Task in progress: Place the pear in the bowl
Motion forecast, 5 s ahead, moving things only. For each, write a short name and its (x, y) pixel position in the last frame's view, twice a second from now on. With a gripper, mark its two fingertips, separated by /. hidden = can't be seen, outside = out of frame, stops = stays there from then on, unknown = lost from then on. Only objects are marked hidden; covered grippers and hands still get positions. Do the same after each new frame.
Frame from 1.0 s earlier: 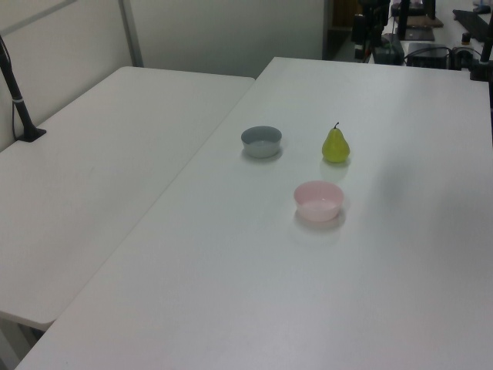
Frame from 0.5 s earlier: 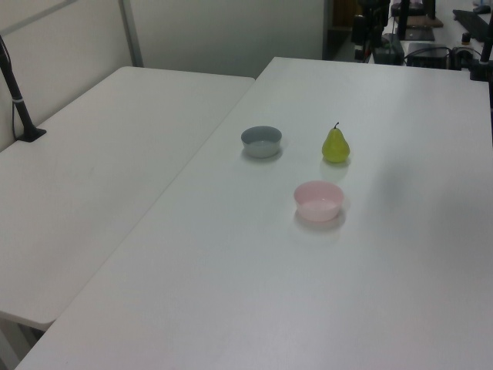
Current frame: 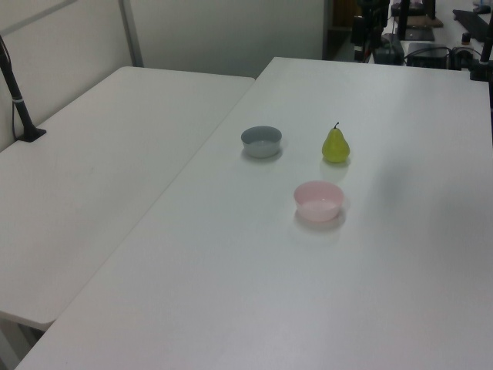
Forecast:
green pear: (336, 146) (336, 146) (336, 146) (336, 146) (336, 146) (337, 142) (341, 111) (340, 101) (327, 130) (326, 148) (322, 173)
gripper: (374, 49)/(359, 61) (365, 65)/(351, 77) (346, 105)/(335, 120) (340, 129)/(332, 147) (341, 140)/(336, 157) (341, 140)/(337, 153) (352, 98)/(348, 110) (346, 97)/(343, 109) (331, 128)/(329, 142) (330, 144)/(329, 159) (325, 168)/(325, 185)

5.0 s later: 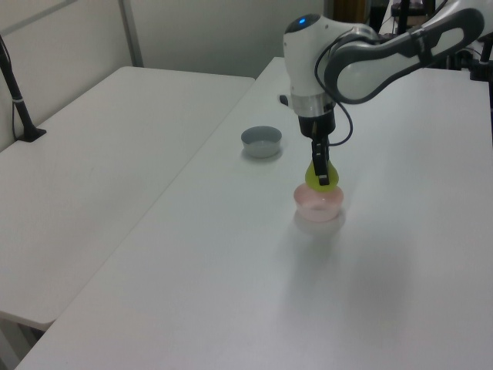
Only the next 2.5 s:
green pear: (322, 173) (318, 184) (312, 192) (315, 195) stops
gripper: (325, 168)/(325, 185) (322, 179)/(321, 197) (321, 177)/(320, 198) (319, 175)/(318, 197) (318, 134)/(314, 154) (336, 84)/(328, 100)

